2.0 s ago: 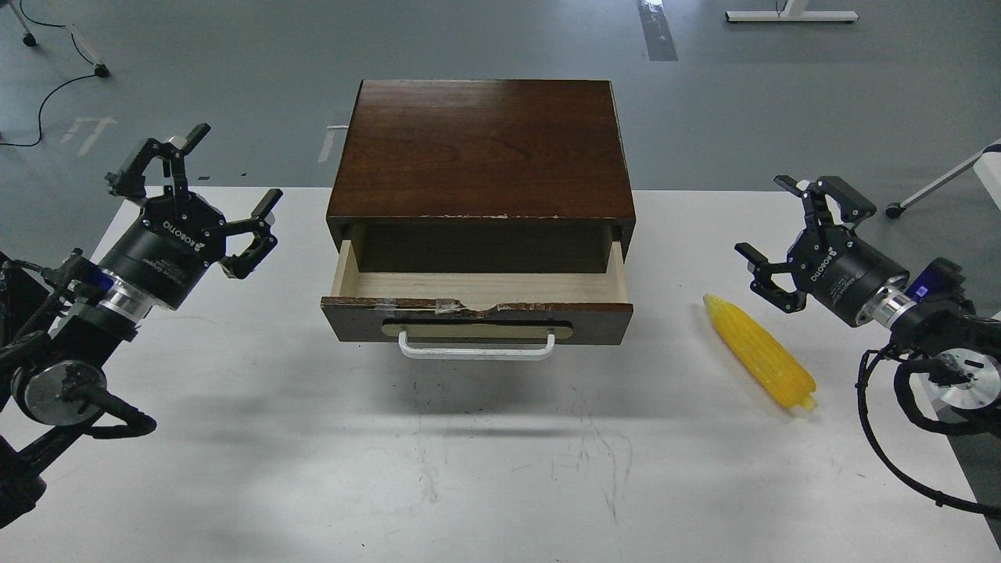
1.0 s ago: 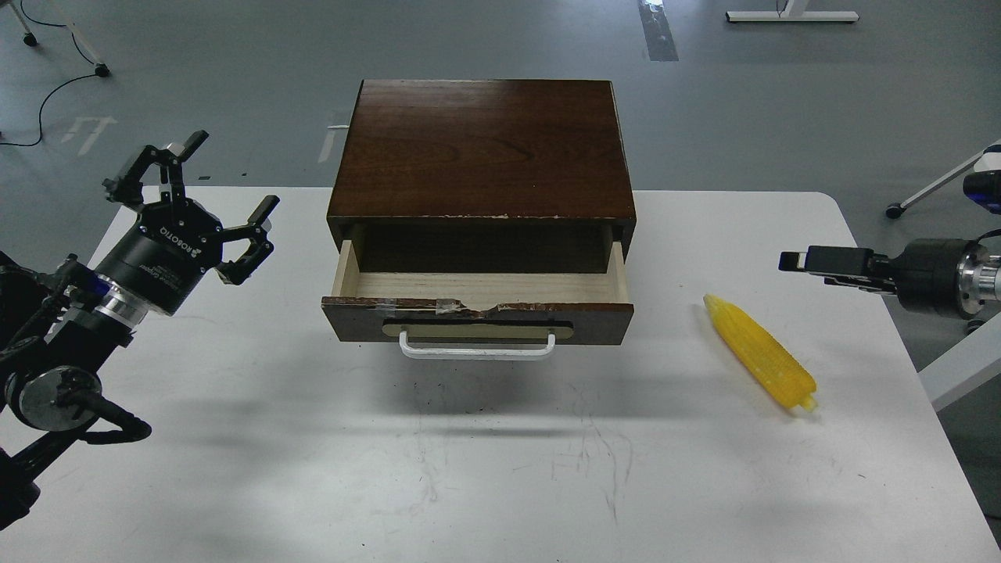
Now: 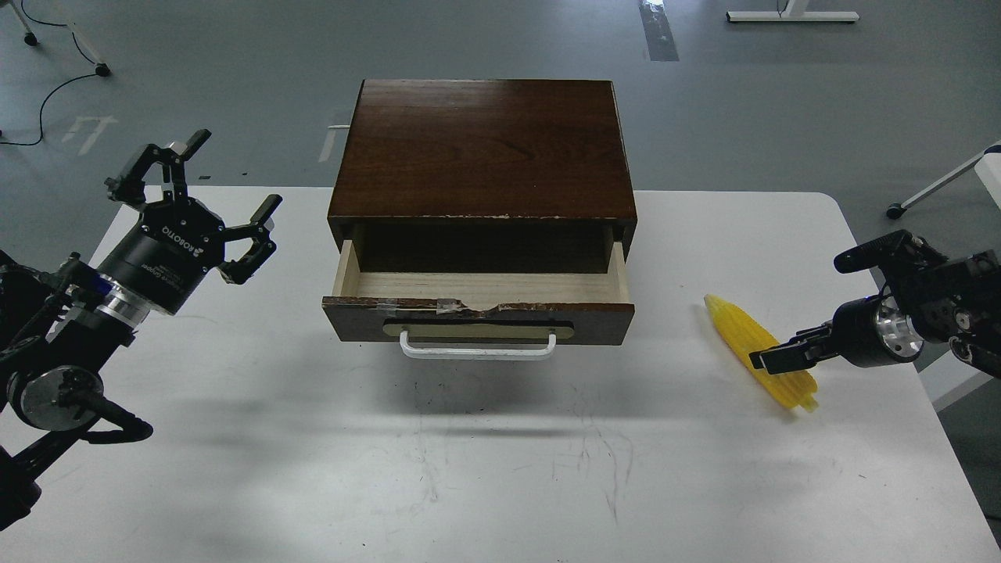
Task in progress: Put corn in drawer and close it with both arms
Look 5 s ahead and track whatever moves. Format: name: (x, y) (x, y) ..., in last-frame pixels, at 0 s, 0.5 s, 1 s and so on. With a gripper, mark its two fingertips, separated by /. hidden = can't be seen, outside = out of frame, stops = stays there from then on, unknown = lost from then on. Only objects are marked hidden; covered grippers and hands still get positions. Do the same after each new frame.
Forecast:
yellow corn cob: (762, 353) (696, 278) (613, 182) (516, 129) (471, 224) (478, 255) (496, 270) stops
robot's left gripper: (199, 122)/(269, 182) (198, 122)/(269, 181) (196, 117)/(267, 177) (192, 116)/(263, 176) (190, 115)/(261, 175) (188, 115)/(259, 175) (182, 113)/(253, 174) (187, 115)/(258, 175) (159, 104)/(230, 164) (139, 105)/(210, 164) (285, 8)/(311, 76)
robot's right gripper: (753, 360)/(796, 342) (764, 367)/(764, 367) (719, 183)/(720, 182) (511, 183)/(512, 180) (494, 256)/(495, 251) (498, 290)/(508, 232) (475, 258)/(495, 192) (584, 9)/(620, 44) (774, 87)/(750, 149) (749, 143)/(719, 201) (758, 144)/(728, 203)

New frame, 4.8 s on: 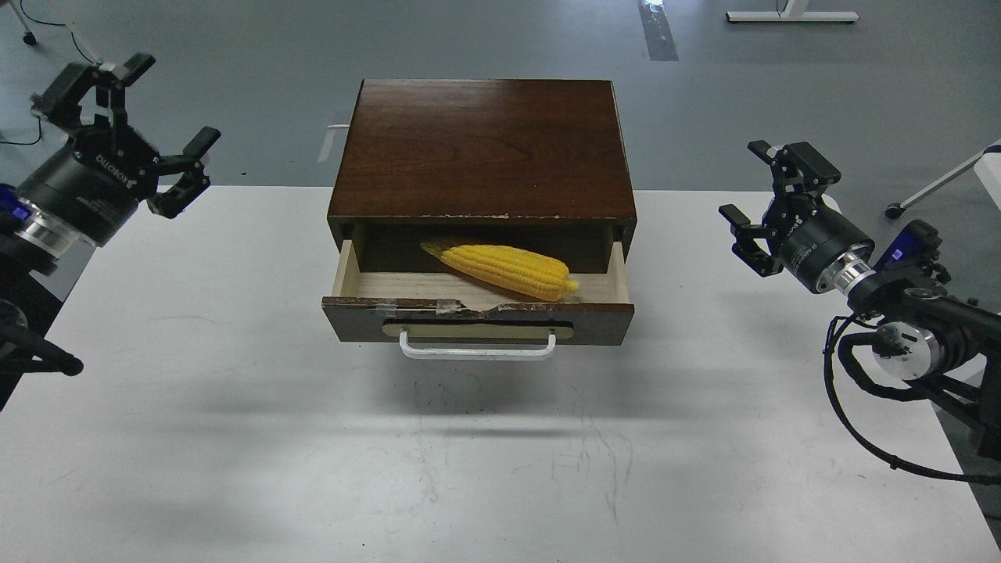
yellow corn cob: (502, 267) (502, 267) (502, 267) (502, 267) (502, 267) (502, 267) (502, 267) (501, 265) (500, 253) (502, 245) (503, 238)
wooden drawer with white handle: (479, 291) (479, 291) (479, 291) (479, 291) (479, 291) (479, 291) (479, 291) (477, 288) (477, 276) (479, 268) (481, 260)
robot's left gripper: (173, 14)/(227, 90) (492, 243)/(466, 210) (511, 419)/(511, 419) (472, 400)/(472, 400) (470, 372)/(470, 372) (465, 366)/(465, 366) (461, 360)/(461, 360) (455, 349)/(455, 349) (449, 337)/(449, 337) (426, 313)/(426, 313) (420, 304)/(420, 304)
robot's right gripper: (756, 142)/(726, 202) (765, 157)/(736, 215) (767, 161)/(738, 219) (766, 168)/(737, 225) (765, 171)/(736, 228) (763, 171)/(735, 228) (763, 175)/(736, 232) (763, 179)/(736, 236) (763, 183)/(735, 240) (763, 189)/(736, 245) (763, 192)/(736, 248)

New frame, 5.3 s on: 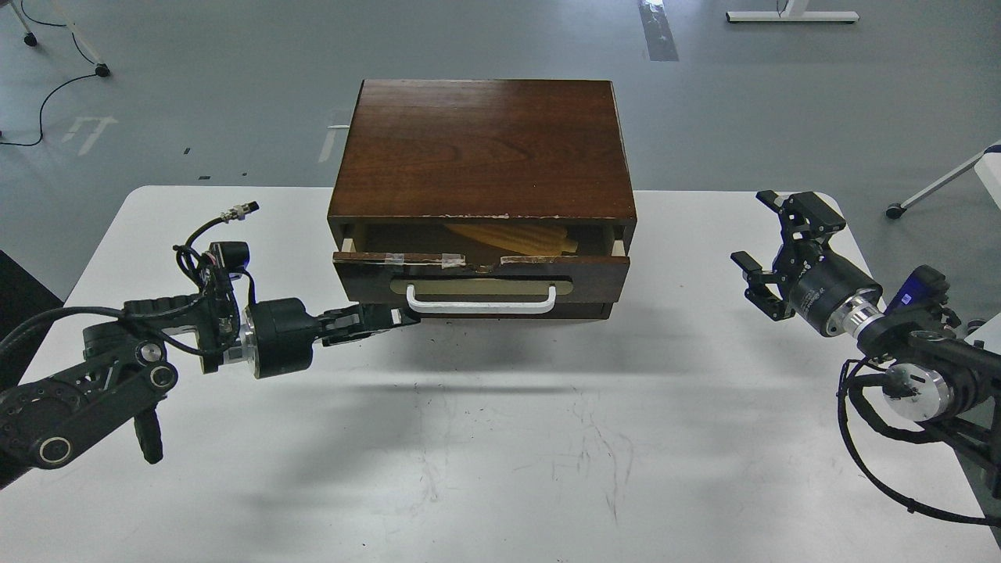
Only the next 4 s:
wooden drawer with white handle: (482, 255) (483, 252) (482, 248) (477, 242) (472, 233) stops
robot's left gripper: (422, 305)/(422, 305) (436, 308)/(436, 308) (436, 296)/(436, 296) (427, 288)/(427, 288) (414, 266)/(414, 266) (415, 280)/(415, 280) (361, 243)/(350, 278) outside outside
robot's right gripper: (763, 192)/(736, 248) (763, 192)/(736, 249) (763, 197)/(736, 253) (762, 197)/(736, 253) (762, 198)/(736, 254) (763, 199)/(736, 254) (768, 197)/(741, 255) (794, 172)/(761, 230) (792, 169)/(759, 227)

